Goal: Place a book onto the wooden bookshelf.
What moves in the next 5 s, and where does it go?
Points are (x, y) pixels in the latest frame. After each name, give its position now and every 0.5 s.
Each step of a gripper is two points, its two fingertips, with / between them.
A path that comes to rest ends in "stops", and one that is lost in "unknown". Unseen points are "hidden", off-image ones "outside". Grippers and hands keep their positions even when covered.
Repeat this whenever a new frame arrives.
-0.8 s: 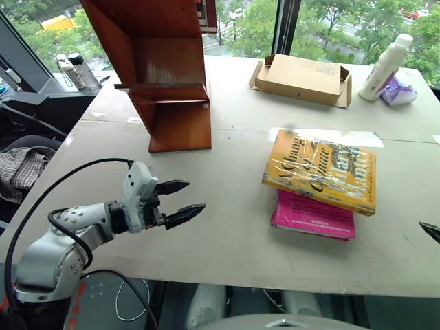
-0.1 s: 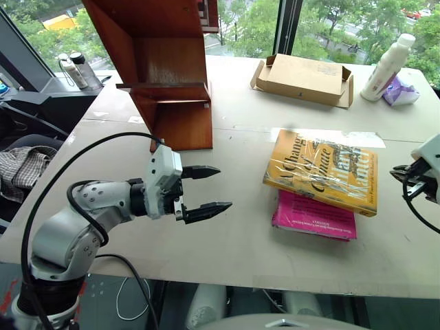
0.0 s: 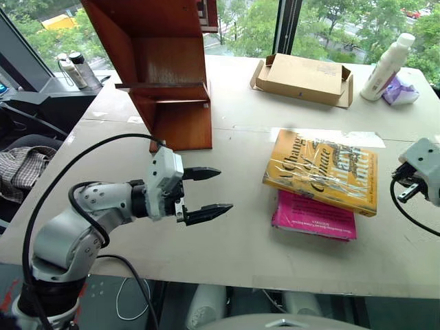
yellow hardcover book: (323, 171) (310, 169) (304, 168) (303, 168) (306, 168) (311, 166) (309, 134) (294, 60) (247, 21) (181, 35) (166, 48)
left gripper: (221, 172)/(234, 205) (222, 177)/(235, 209) (225, 182)/(240, 204) (246, 180)/(252, 189) (268, 171)/(266, 179) (282, 162)/(278, 172) (283, 127)/(281, 138) (272, 50)/(274, 62) (236, 9)/(239, 24) (190, 25)/(192, 44) (182, 38)/(184, 58)
right gripper: (391, 177)/(395, 173) (365, 182)/(368, 177) (357, 186)/(361, 181) (367, 207)/(380, 190) (374, 226)/(395, 201) (378, 238)/(400, 210) (370, 225)/(390, 196) (349, 185)/(368, 158) (334, 151)/(353, 127) (330, 141)/(350, 116) (331, 144)/(350, 119)

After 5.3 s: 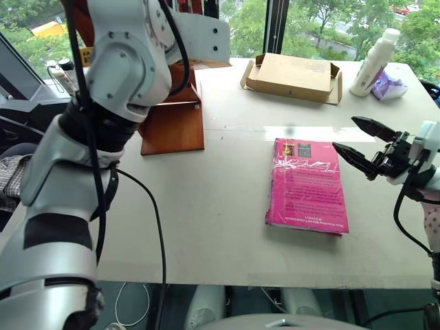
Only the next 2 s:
yellow hardcover book: (157, 54) (162, 66) (166, 72) stops
left gripper: (175, 43)/(177, 63) (166, 43)/(177, 75) (163, 31)/(187, 72) (180, 116)/(198, 143) (193, 184)/(208, 199)
right gripper: (332, 142)/(351, 118) (340, 143)/(359, 118) (346, 144)/(365, 118) (376, 167)/(396, 143) (399, 186)/(420, 163)

